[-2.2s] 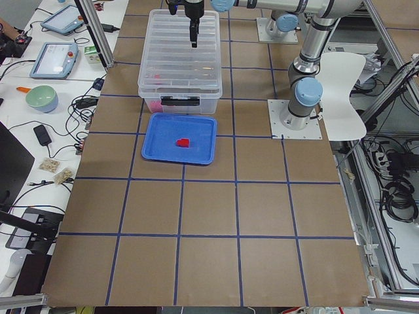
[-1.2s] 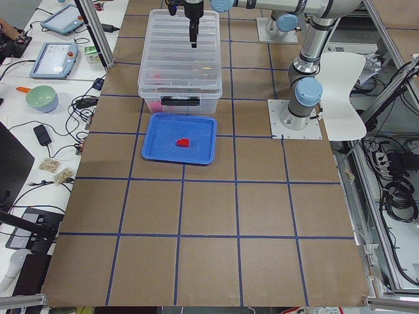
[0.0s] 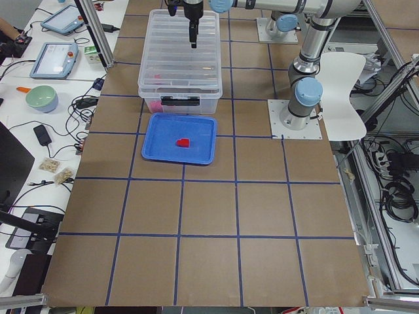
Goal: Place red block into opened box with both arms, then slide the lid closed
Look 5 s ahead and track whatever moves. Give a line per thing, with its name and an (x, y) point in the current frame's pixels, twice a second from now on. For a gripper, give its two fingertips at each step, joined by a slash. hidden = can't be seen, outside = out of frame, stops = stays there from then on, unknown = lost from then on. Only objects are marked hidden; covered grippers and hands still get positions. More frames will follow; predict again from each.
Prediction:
clear ribbed box lid: (181, 50) (181, 49) (181, 49) (181, 46) (182, 41) (182, 35) (182, 30) (183, 26) (183, 24) stops
robot's left gripper: (194, 49)/(196, 36) (194, 49)/(196, 36) (194, 49)/(196, 36) (194, 49)/(196, 36) (193, 51)/(195, 38) (188, 66)/(190, 52) (184, 90)/(188, 75) (178, 121)/(184, 105) (178, 138)/(183, 123) (181, 146)/(186, 131) (183, 150)/(187, 136)
robot's right gripper: (196, 7)/outside (192, 11)/(194, 3) (191, 15)/(194, 6) (191, 15)/(193, 6) (191, 13)/(193, 3) (190, 6)/outside (191, 3)/outside outside outside stops

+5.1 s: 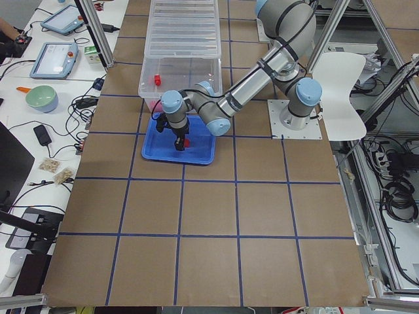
red block: (183, 143) (182, 133) (180, 124) (181, 105) (184, 78) (187, 72) (191, 80) (193, 88) hidden hidden hidden
robot's left gripper: (183, 151)/(187, 136) (184, 147)/(185, 141) (182, 138)/(184, 132) (179, 108)/(181, 102) (181, 78)/(183, 72) (189, 76)/(190, 71) (193, 86)/(194, 81) (195, 93)/(196, 88) (197, 98)/(198, 94) (196, 100)/(197, 94) (191, 93)/(192, 81)

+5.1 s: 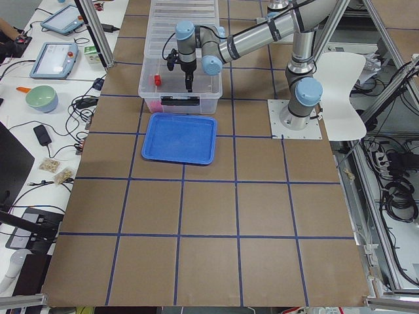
clear ribbed box lid: (183, 21) (183, 21) (183, 21) (183, 21) (183, 23) (183, 25) (183, 28) (182, 34) (182, 40) (182, 46) (181, 48)
robot's left gripper: (191, 90)/(192, 78) (192, 69)/(193, 56) (194, 56)/(196, 43) (195, 54)/(196, 41) stops
robot's right gripper: outside outside outside outside outside outside outside (194, 3)/outside (194, 9)/outside (194, 12)/(197, 3) (194, 13)/(197, 4)

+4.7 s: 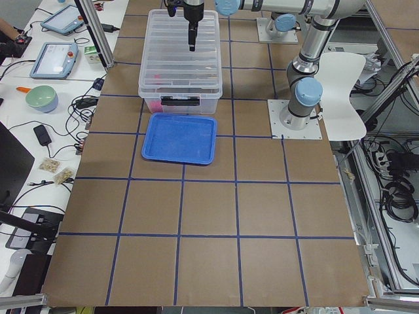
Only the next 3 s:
robot's right gripper: (194, 13)/(197, 4) (194, 13)/(197, 4) (194, 4)/outside outside outside stops

